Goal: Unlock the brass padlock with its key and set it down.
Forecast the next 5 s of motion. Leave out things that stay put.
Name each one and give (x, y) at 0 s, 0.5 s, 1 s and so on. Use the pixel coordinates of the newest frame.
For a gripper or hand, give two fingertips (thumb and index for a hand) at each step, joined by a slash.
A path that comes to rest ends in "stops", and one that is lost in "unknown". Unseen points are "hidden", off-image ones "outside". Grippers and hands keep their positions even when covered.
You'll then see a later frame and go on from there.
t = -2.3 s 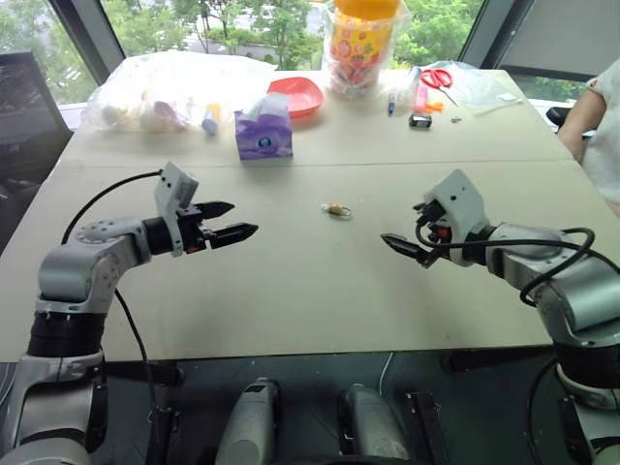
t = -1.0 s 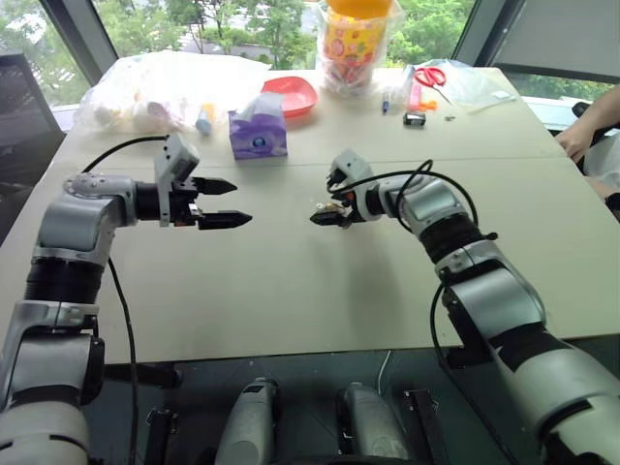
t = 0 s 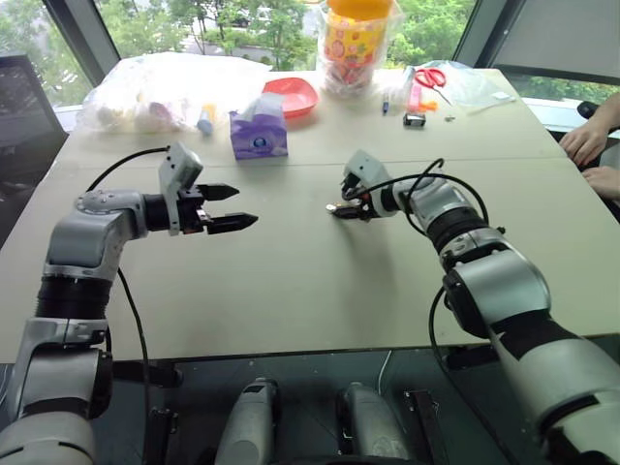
brass padlock: (345, 206) (343, 206) (330, 187) (320, 135) (322, 125) (323, 124) (322, 122) (321, 122) (319, 123) (314, 129) (311, 136)
small silver key: (331, 207) (330, 208) (319, 185) (306, 133) (306, 124) hidden (306, 119) (305, 119) (303, 120) (299, 126) (296, 133)
left gripper: (259, 218)/(240, 191) (261, 217)/(242, 190) (269, 185)/(251, 164) (283, 133)/(270, 125) (307, 114)/(297, 110) (318, 117)/(308, 113) (306, 121)/(300, 119) (298, 130)/(291, 127) (293, 137)/(285, 132) (295, 135)/(287, 131) (299, 133)/(293, 130)
right gripper: (330, 213)/(343, 194) (331, 215)/(342, 200) (324, 193)/(329, 181) (316, 143)/(317, 127) (316, 134)/(318, 117) (318, 134)/(320, 116) (316, 132)/(319, 114) (315, 131)/(317, 113) (313, 132)/(315, 114) (309, 139)/(311, 121) (305, 145)/(309, 127)
hand on the left: (600, 150)/(576, 165) (593, 148)/(571, 164) (580, 146)/(566, 160) (598, 145)/(586, 152) outside outside outside outside outside outside outside
hand on the right: (594, 169)/(582, 174) (596, 176)/(583, 181) (594, 183)/(585, 185) (601, 190)/(592, 193) (603, 197)/(595, 199) (603, 196)/(595, 196) (609, 201)/(601, 203) (611, 203)/(603, 205) (611, 203)/(604, 205) (609, 199)/(601, 201) (602, 190)/(593, 191)

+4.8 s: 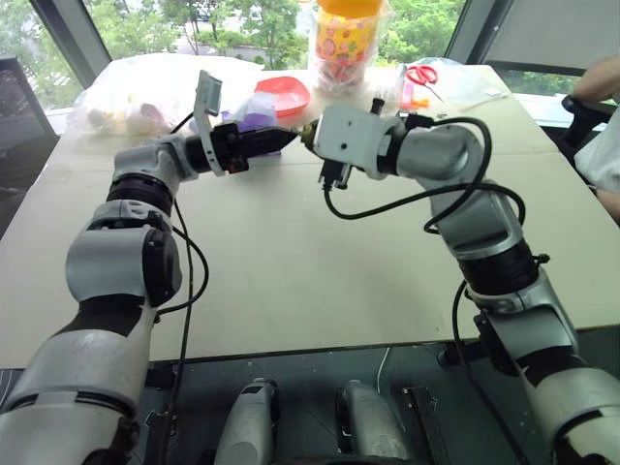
brass padlock: (311, 136) (310, 137) (318, 146) (325, 138) (324, 133) (320, 135) (316, 140) (314, 147) (323, 147) (329, 145) (334, 143)
small silver key: (295, 132) (296, 135) hidden (312, 128) hidden hidden hidden hidden hidden hidden hidden
left gripper: (298, 134)/(291, 130) (300, 133)/(297, 130) (308, 142)/(306, 138) (314, 132)/(312, 128) (314, 129)/(313, 122) (315, 136)/(314, 128) (313, 142)/(311, 139) (309, 148)/(307, 145) (317, 147)/(315, 144) (323, 145)/(322, 141) (330, 141)/(328, 139)
right gripper: (305, 144)/(309, 127) (304, 145)/(308, 128) (309, 156)/(316, 135) (315, 148)/(323, 127) (314, 143)/(321, 121) (310, 145)/(316, 123) (322, 152)/(339, 120) (342, 156)/(369, 118) (341, 144)/(355, 131) (340, 159)/(349, 156) (341, 209)/(351, 204)
hand on the left: outside (591, 152)/(582, 160) (576, 150)/(569, 161) (582, 158)/(575, 170) (589, 163)/(581, 175) (590, 165)/(584, 177) (591, 164)/(583, 176) (590, 163)/(583, 176) (591, 164)/(584, 176) stops
hand on the right: (605, 192)/(597, 194) (598, 188)/(588, 188) (600, 191)/(591, 191) (608, 198)/(599, 199) (611, 202)/(603, 202) stops

